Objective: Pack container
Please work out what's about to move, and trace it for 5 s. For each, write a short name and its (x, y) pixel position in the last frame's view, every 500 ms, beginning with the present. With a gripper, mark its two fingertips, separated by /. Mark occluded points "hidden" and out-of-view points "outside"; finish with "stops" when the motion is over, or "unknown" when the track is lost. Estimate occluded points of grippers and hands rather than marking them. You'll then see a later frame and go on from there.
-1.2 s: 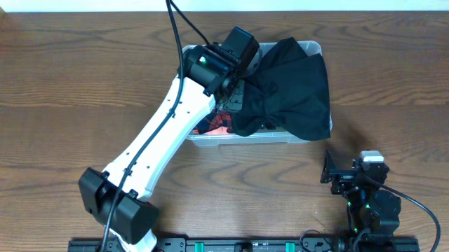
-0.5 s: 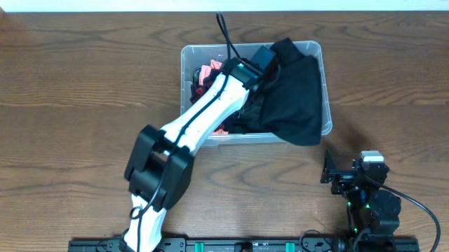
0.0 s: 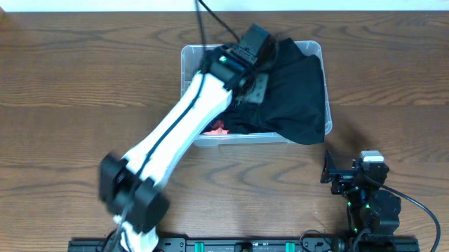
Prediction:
robot's left gripper: (251, 86)/(256, 87) (303, 112)/(307, 115) (298, 111)/(304, 115) (305, 53)/(317, 60) (285, 73)/(292, 77) (266, 58)/(278, 65) (225, 86)/(239, 91) (187, 80)/(225, 91) (129, 117)/(178, 130) (117, 107)/(169, 123) (87, 121)/(139, 126)

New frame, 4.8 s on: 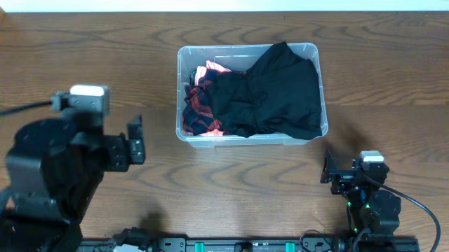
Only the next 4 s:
robot's left gripper: (83, 111)/(137, 115) (93, 140)/(140, 142) (109, 160)/(150, 160) (111, 163)/(149, 161) (113, 155)/(151, 153) stops

